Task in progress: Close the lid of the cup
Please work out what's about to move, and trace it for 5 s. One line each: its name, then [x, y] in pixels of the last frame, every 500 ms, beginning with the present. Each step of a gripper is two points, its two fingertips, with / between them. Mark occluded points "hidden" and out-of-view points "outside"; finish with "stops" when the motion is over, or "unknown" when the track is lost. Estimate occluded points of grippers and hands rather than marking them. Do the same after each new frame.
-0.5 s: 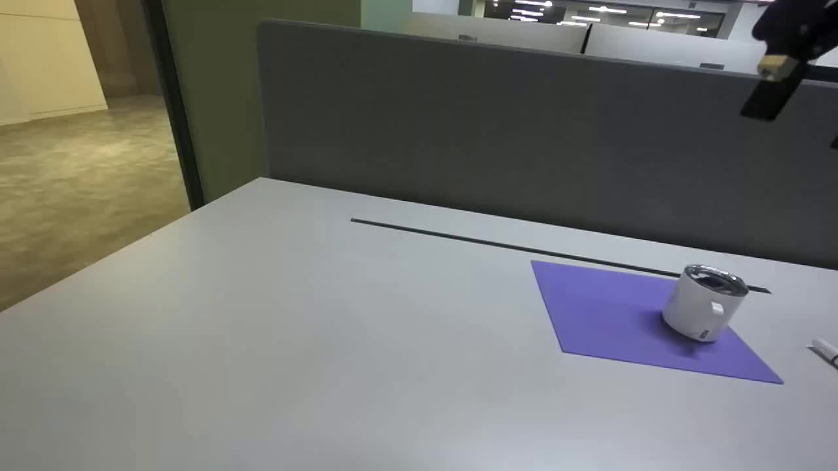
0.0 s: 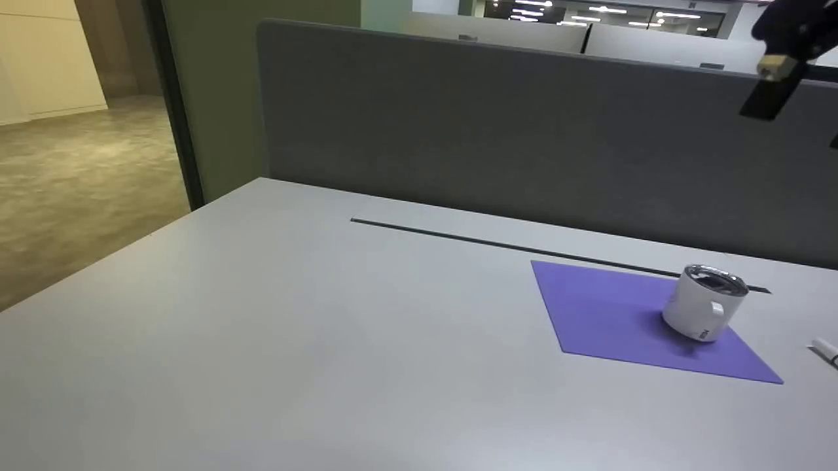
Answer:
black two-finger gripper: [757, 116]/[837, 148] [770, 122]/[837, 154] [787, 130]/[837, 160] [825, 150]/[837, 166] outside outside [811, 184]/[816, 187] [783, 210]/[788, 213] [751, 240]/[757, 243] [725, 266]/[732, 268] [723, 272]/[730, 275]

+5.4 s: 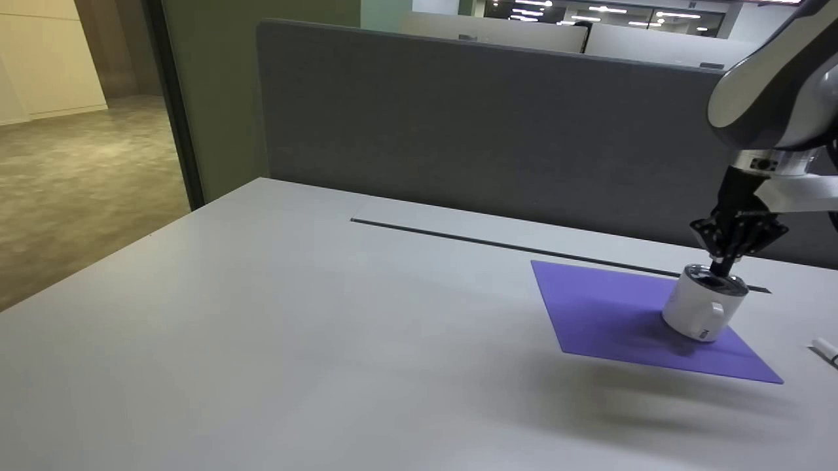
black two-finger gripper: [716, 273]/[723, 276] [709, 280]/[714, 282] [707, 281]/[712, 284] [711, 278]/[716, 281] [720, 273]/[726, 276] [715, 281]/[720, 284] [710, 281]/[715, 284] [712, 273]/[718, 275] [726, 241]/[742, 245] [731, 214]/[773, 220] [724, 205]/[787, 215]

